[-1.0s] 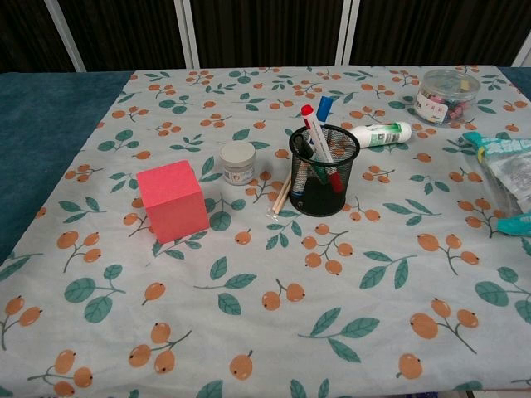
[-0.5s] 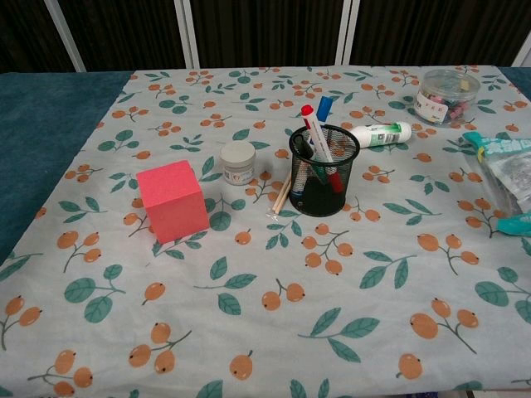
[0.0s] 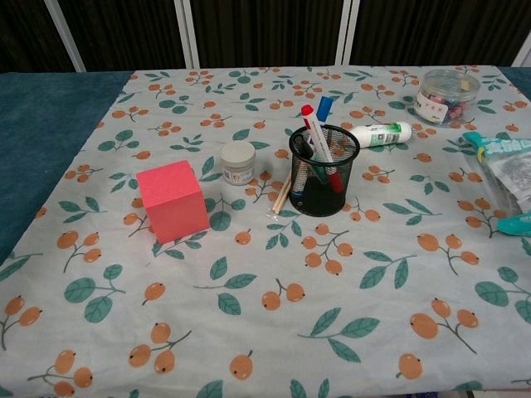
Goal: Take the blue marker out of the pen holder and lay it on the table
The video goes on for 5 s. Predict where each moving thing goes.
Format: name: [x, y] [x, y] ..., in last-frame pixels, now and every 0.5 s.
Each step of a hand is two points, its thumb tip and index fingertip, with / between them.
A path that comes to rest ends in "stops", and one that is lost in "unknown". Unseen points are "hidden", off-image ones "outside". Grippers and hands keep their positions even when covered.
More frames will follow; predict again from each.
blue marker: [311, 147] [311, 147] [311, 147] [311, 147] [311, 147] [311, 147] [311, 147] [313, 147] [313, 144] [307, 133] [314, 65]
red marker: [323, 148] [323, 148] [323, 148] [323, 148] [323, 149] [322, 150] [322, 150] [323, 149] [322, 150] [315, 153] [310, 151]
black robot hand: outside outside [472, 78]/[445, 61] [384, 95]/[369, 73] [332, 107]/[324, 89] [315, 110]/[309, 97] [321, 110]/[316, 101] [323, 112]/[319, 104] [322, 107]/[319, 99] [315, 90]/[312, 83] [336, 18]/[335, 12]

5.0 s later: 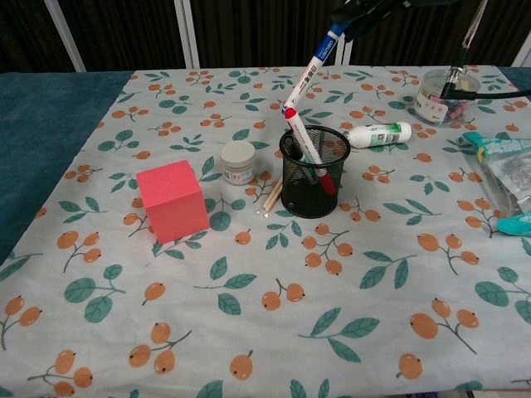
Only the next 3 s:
blue marker: [314, 65] [373, 51] [416, 111] [422, 145] [401, 153] [387, 162] [387, 162]
black robot hand: [336, 18]/[335, 12] [406, 4]/[404, 1] [439, 68]/[434, 62] [436, 106]/[429, 100] [407, 106]/[394, 73] [434, 59]/[432, 7] [495, 46]/[496, 3]

